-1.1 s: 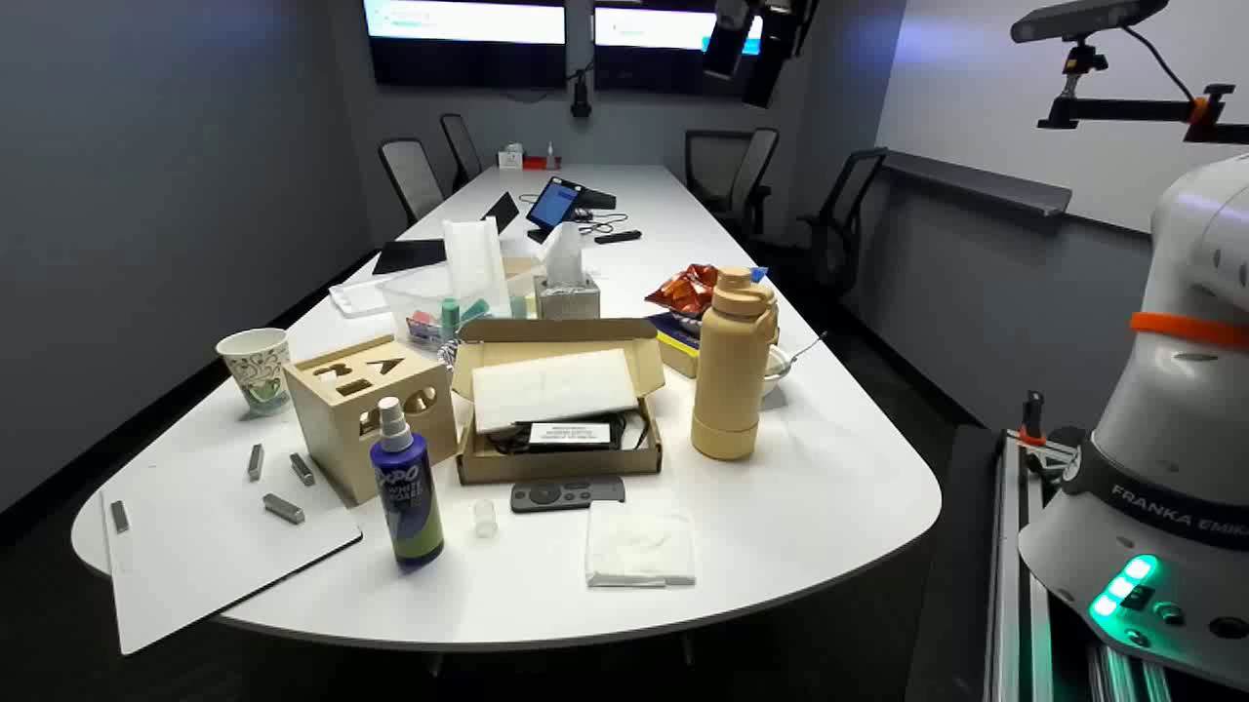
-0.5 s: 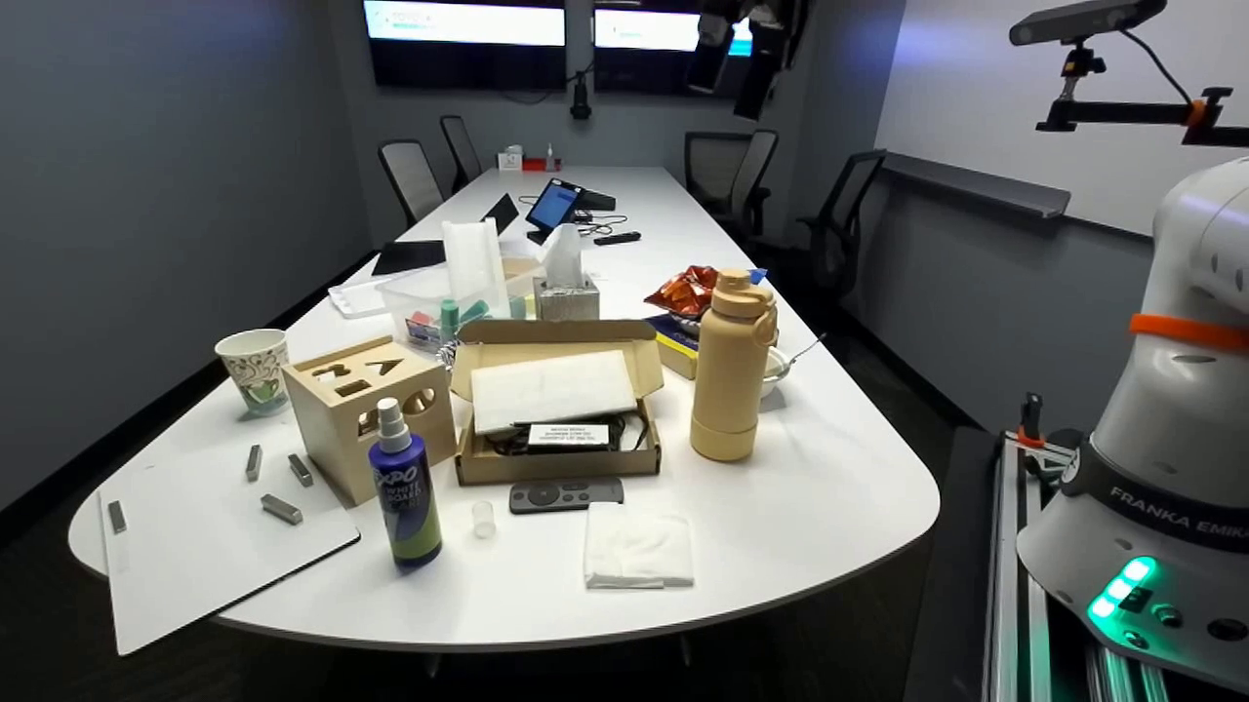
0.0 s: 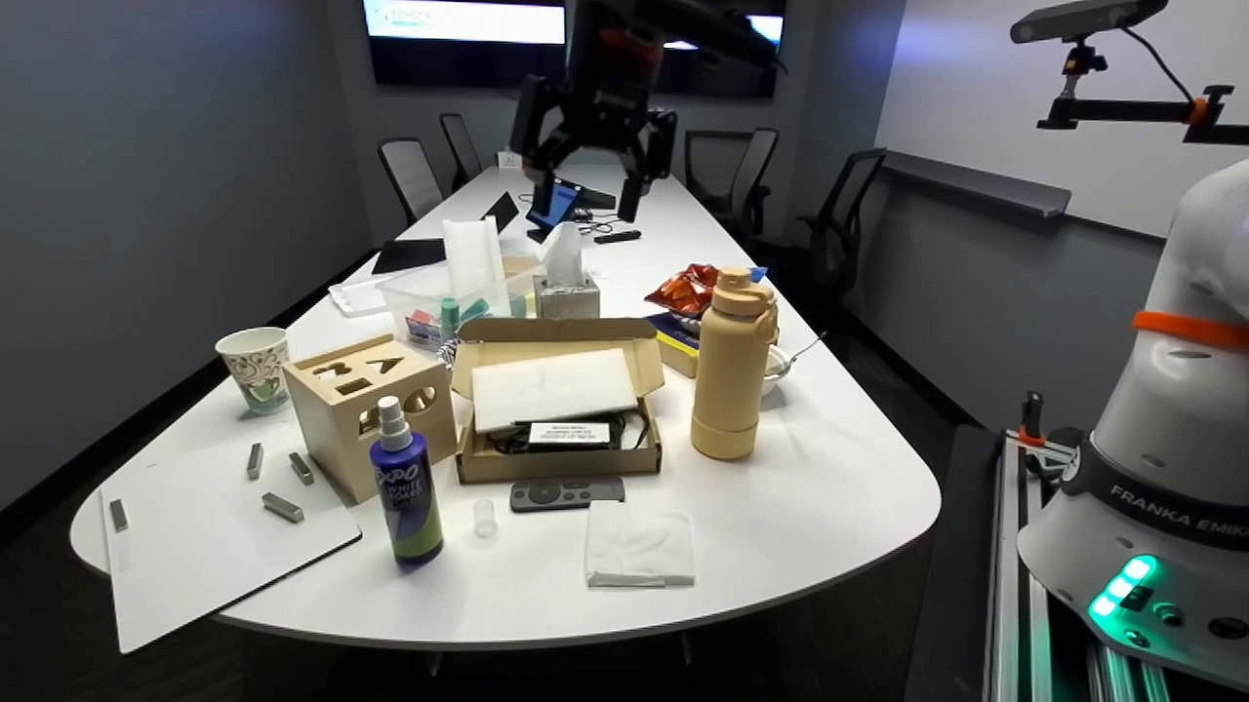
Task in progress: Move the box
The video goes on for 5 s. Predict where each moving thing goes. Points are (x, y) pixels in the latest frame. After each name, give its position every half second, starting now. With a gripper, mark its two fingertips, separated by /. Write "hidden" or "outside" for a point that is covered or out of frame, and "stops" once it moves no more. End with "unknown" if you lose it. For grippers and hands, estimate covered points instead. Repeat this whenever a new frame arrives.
wooden shape sorter box: (371, 413) (371, 413) (371, 413) (371, 413) (371, 413) (372, 414) (379, 418) (385, 422) (395, 429) (405, 436) (417, 446)
open cardboard box: (558, 404) (558, 404) (558, 404) (558, 404) (558, 404) (559, 404) (563, 404) (570, 404) (580, 403) (591, 402) (596, 401)
gripper: (621, 223)/(543, 218) (511, 276)/(430, 270) (449, 312)/(369, 307) (447, 347)/(370, 346) (458, 374)/(382, 375) (461, 381)/(385, 383) (473, 388)/(398, 391) (485, 388)/(411, 393) (500, 387)/(426, 394) (525, 381)/(453, 394) (549, 378)/(479, 396)

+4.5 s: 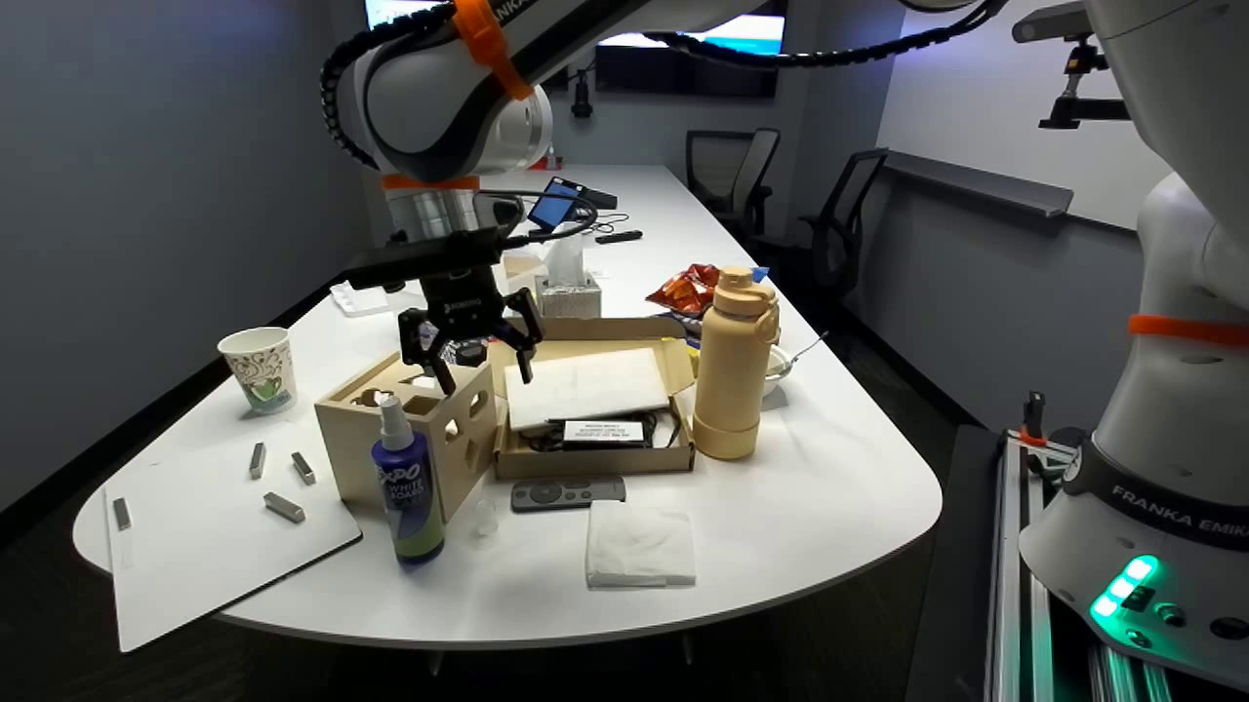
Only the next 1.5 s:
gripper: (527, 381)/(455, 394) (550, 378)/(480, 396) (561, 373)/(490, 392) (572, 370)/(503, 389)

